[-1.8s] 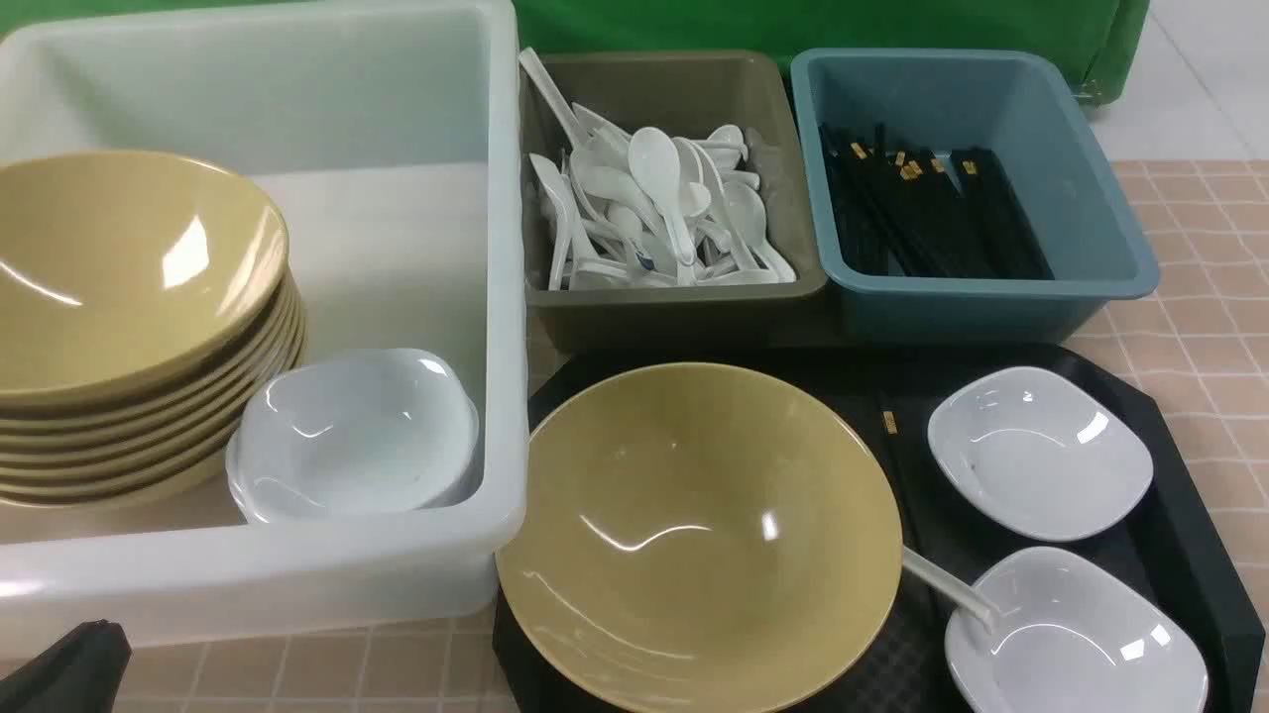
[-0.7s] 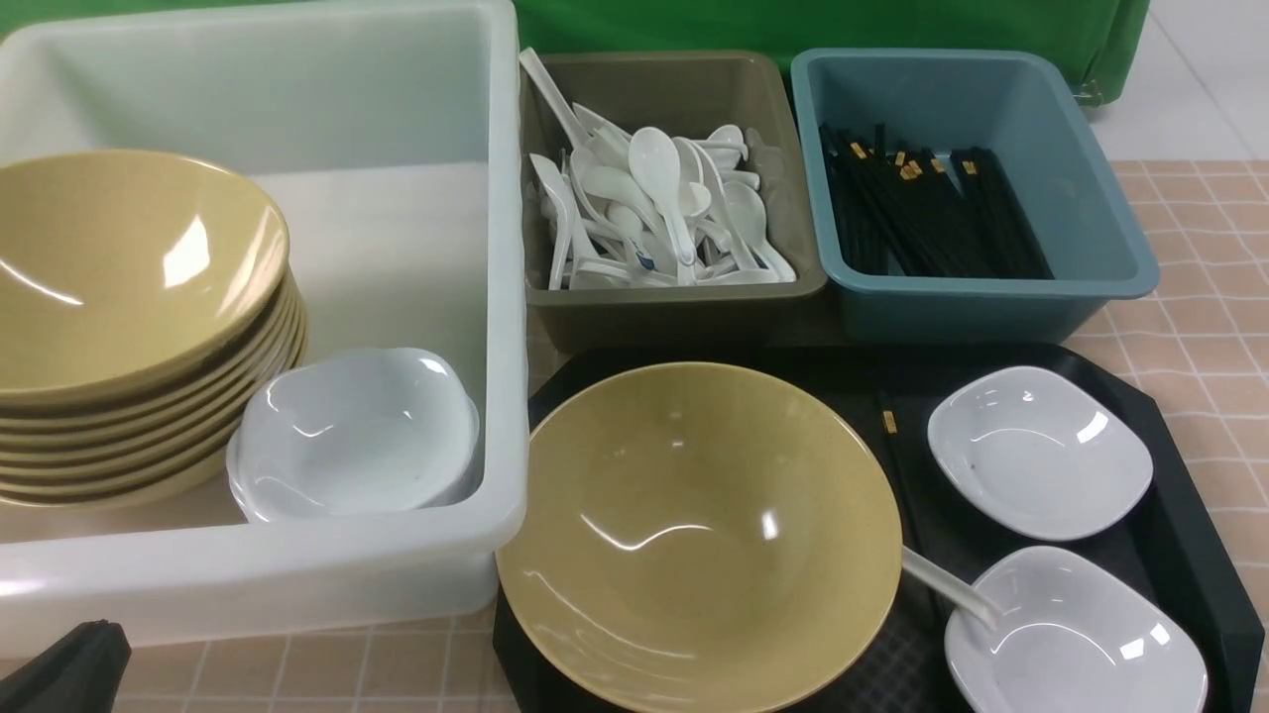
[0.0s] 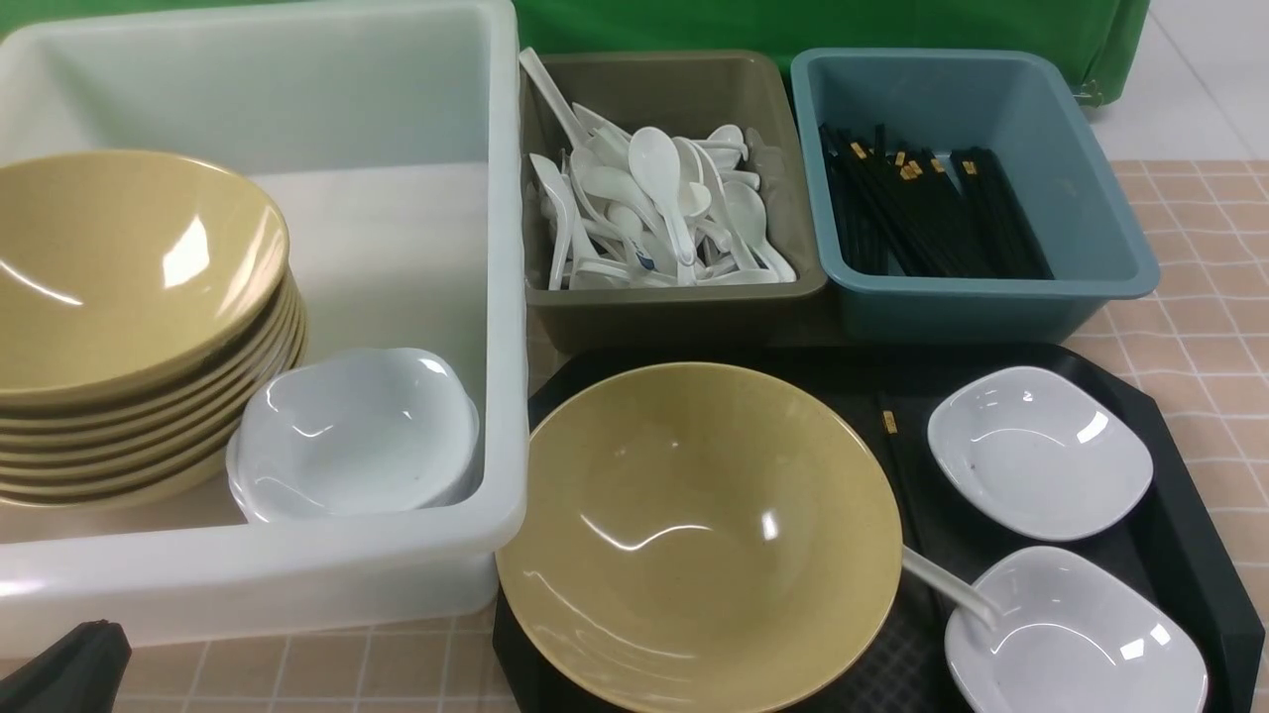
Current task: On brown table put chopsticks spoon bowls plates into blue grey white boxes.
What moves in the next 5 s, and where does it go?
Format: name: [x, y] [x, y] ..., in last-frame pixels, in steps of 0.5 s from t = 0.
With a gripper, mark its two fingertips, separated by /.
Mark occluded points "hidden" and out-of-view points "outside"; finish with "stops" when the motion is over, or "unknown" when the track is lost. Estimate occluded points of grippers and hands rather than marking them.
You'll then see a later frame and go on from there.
large yellow bowl: [700, 537] [700, 537] [700, 537] [700, 537] [700, 537] [700, 537] [700, 537] [706, 541] [727, 541] [744, 537] [750, 522]
robot's left gripper: [117, 640]/[118, 640] [116, 640]/[117, 640] outside outside outside [448, 358]/[449, 358] [737, 450]/[738, 450] [779, 524]/[779, 525] [984, 491]/[986, 492] [684, 322]/[736, 372] [652, 391]/[692, 439]
robot's right gripper: outside outside outside outside outside [1253, 555]/[1261, 552] [1140, 577]/[1147, 572] [1126, 564]/[1133, 560] stops

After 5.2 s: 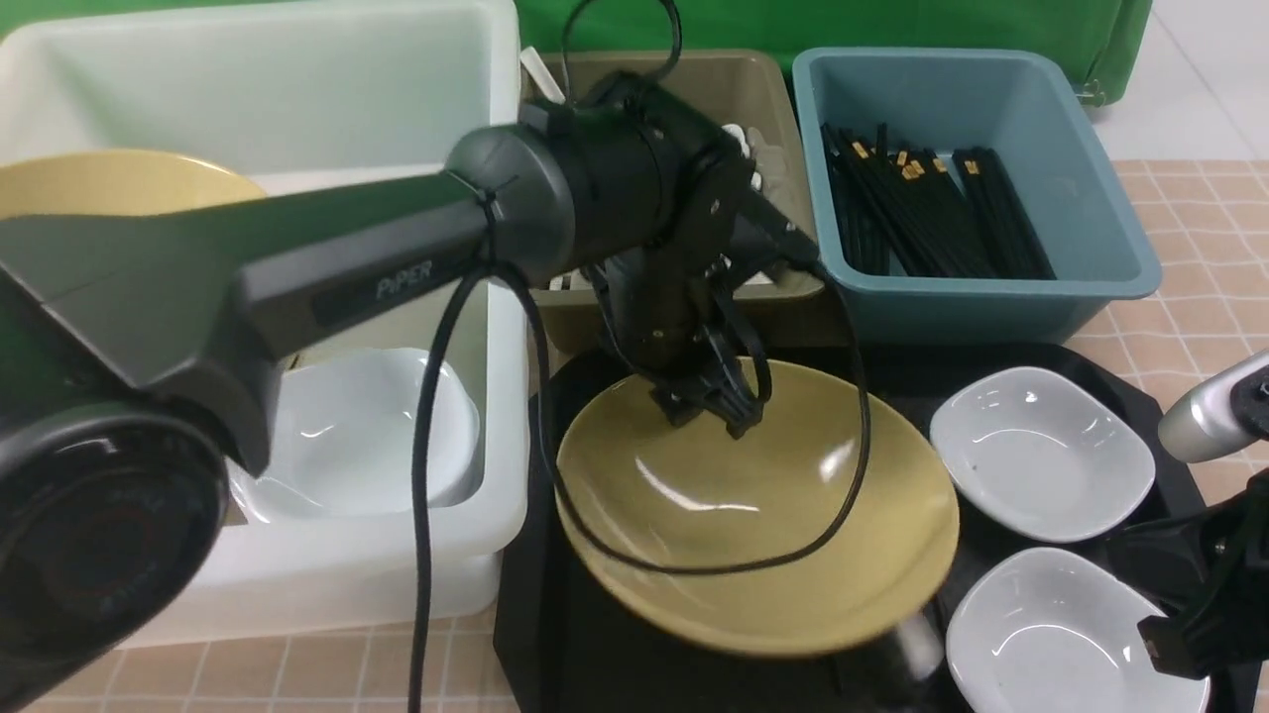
large yellow bowl: [757, 507] [799, 499] [738, 248] [259, 226] [82, 239] [88, 256] stops
white soup spoon: [884, 584] hidden [888, 566] [888, 566] [888, 566] [888, 566] [890, 563] [872, 459] [743, 204] [653, 144] [642, 208]
small white dish: [1077, 646] [1077, 646] [1077, 646] [1077, 646] [1077, 646] [1077, 646] [1077, 646] [1083, 646] [1087, 646] [1087, 646] [1064, 622]
robot's left gripper: [665, 386]/[687, 411] [699, 343]/[701, 346] [589, 55]/[590, 55] outside outside outside [93, 335]/[97, 337] [62, 526]/[63, 527] [66, 487]/[66, 487] [85, 504]/[86, 504] [74, 491]/[74, 491]
robot's right gripper: [1119, 561]/[1127, 557] [1117, 560]/[1127, 554] [1116, 557]/[1128, 551] [1115, 558]/[1128, 550] [1107, 554]/[1122, 546] [1017, 618]/[1066, 584] [869, 545]/[916, 514] [875, 552]/[886, 544] [722, 67]/[737, 60] [793, 232]/[848, 205] [1101, 547]/[1169, 512]

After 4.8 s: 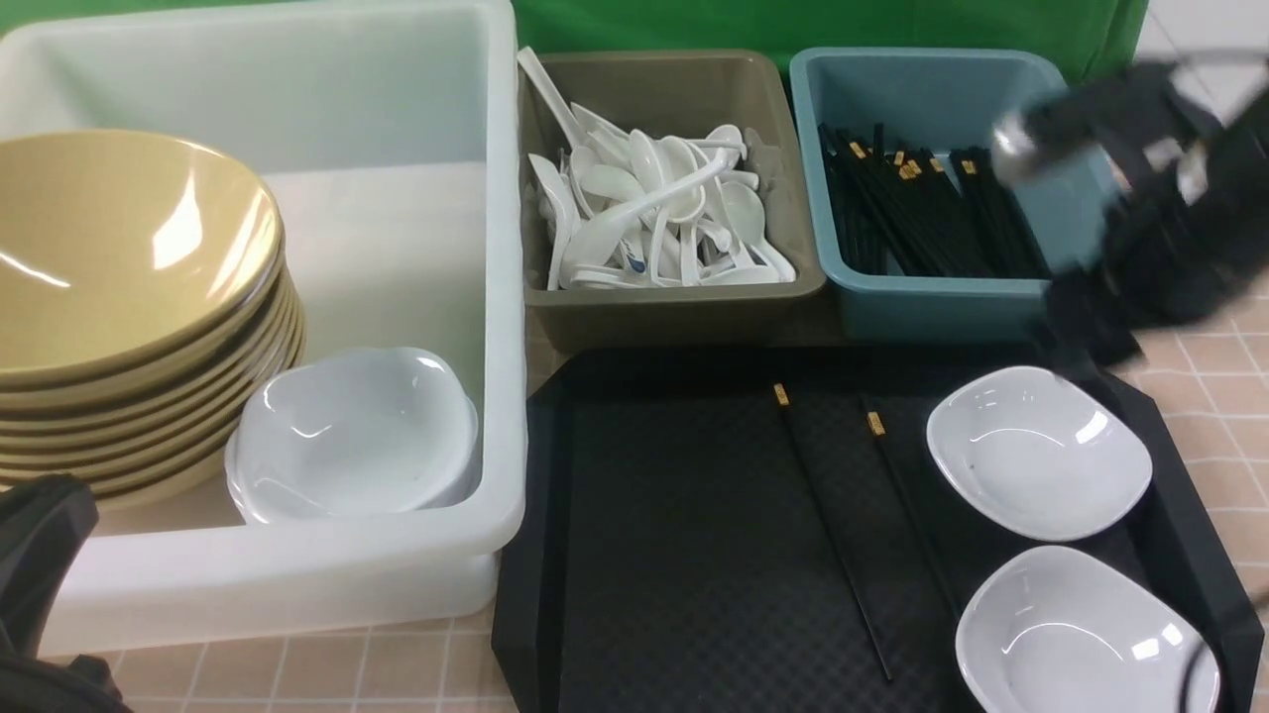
small white dish: [1087, 646] [1029, 586] [860, 462] [445, 298] [358, 431] stops
small white dish: [1039, 454] [1039, 454] [1039, 454] [1039, 454] [1039, 454] [1039, 454] [983, 543] [965, 520] [651, 337] [394, 338] [353, 420]
black chopstick with gold band: [922, 535] [913, 544] [904, 551] [896, 551] [896, 551] [896, 551] [896, 551] [876, 546] stops
robot's left gripper: [79, 497]/[80, 497] [68, 486]/[68, 486] outside stops
robot's right gripper: [1046, 359]/[1115, 325] [1086, 626]/[1147, 597] [996, 381]/[1006, 376] [460, 344]/[475, 333] [688, 310]/[740, 260] [1029, 498]/[1049, 491] [948, 465]/[997, 444] [1002, 538]/[1048, 525] [846, 209]/[855, 207] [445, 318]/[470, 305] [629, 393]/[670, 359]

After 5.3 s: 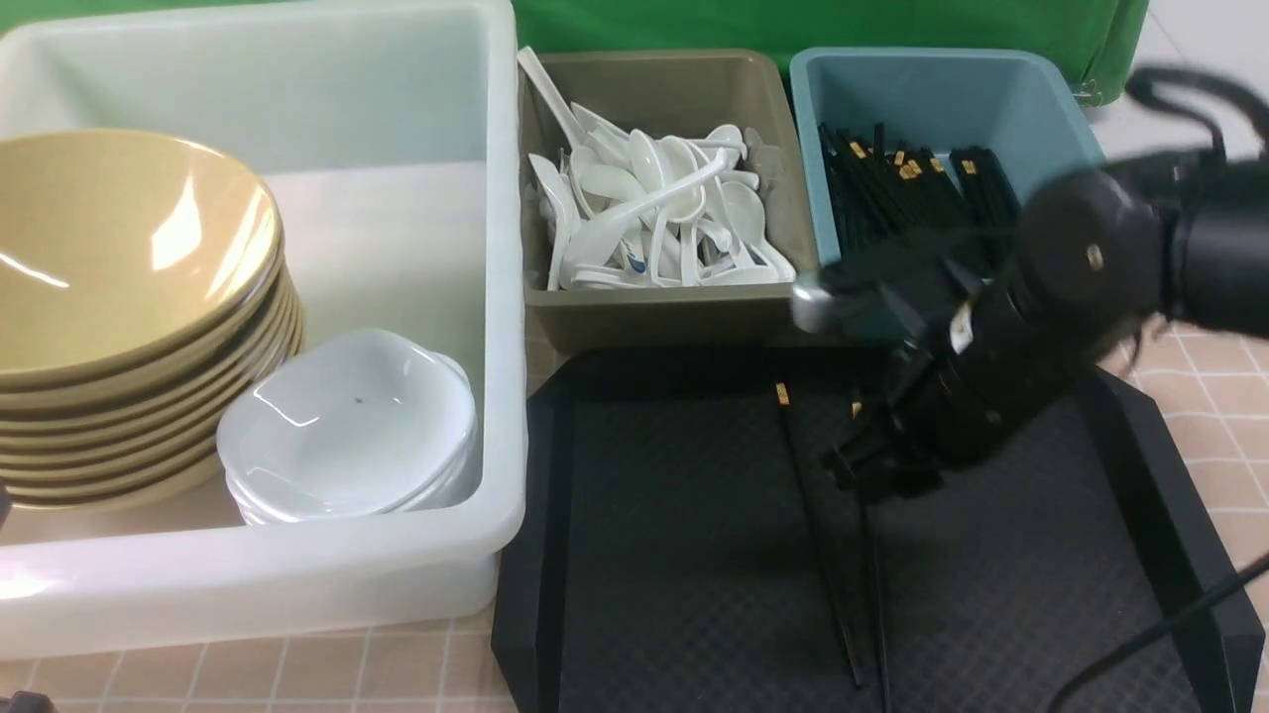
black chopstick with gold band: [870, 545] [903, 512] [956, 412] [952, 122] [928, 210] stops
black chopstick with gold band: [817, 529] [818, 527] [821, 523] [821, 523] [823, 521] [833, 488] [842, 431] [863, 417] [857, 453] [870, 335] [895, 104]
robot's right gripper: [862, 490]/[901, 471] [866, 548]/[904, 527] [940, 392]/[947, 387] [931, 55]/[966, 40] [854, 462]/[888, 436] [816, 523]/[834, 509] [837, 246]/[843, 242] [961, 78]/[975, 74] [896, 437]/[930, 405] [839, 504]/[844, 497] [864, 88]/[872, 82]

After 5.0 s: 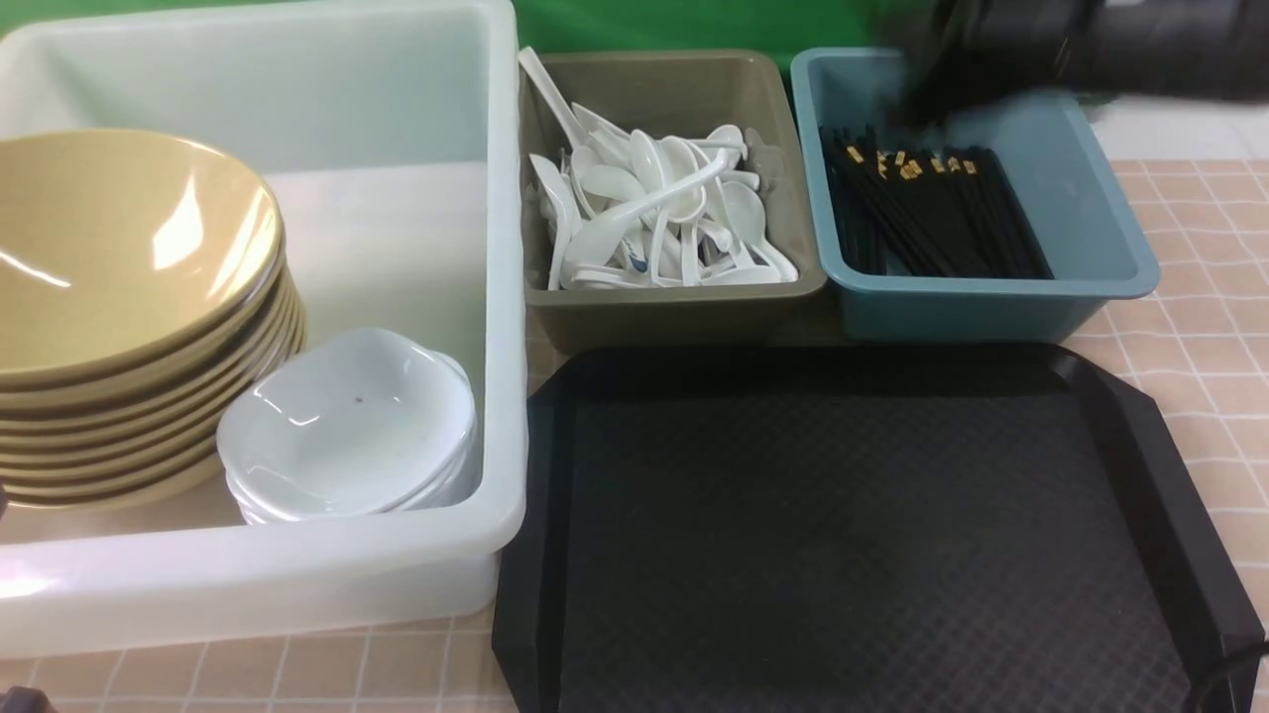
black chopstick with gold band: [896, 89] [957, 117] [920, 212] stops
robot's left gripper: outside [59, 554]/[59, 555] [86, 589]/[87, 589] [87, 589]/[87, 589] [87, 589]/[87, 589] [87, 589]/[87, 589] [87, 589]/[87, 589] [87, 589]/[87, 589] [86, 589]/[87, 589] [3, 554]/[3, 554] [129, 639]/[129, 640]
robot's right gripper: [872, 61]/[880, 55] [923, 111]/[966, 104] outside [1212, 462]/[1220, 458] [1169, 660]/[1175, 655] outside outside stops

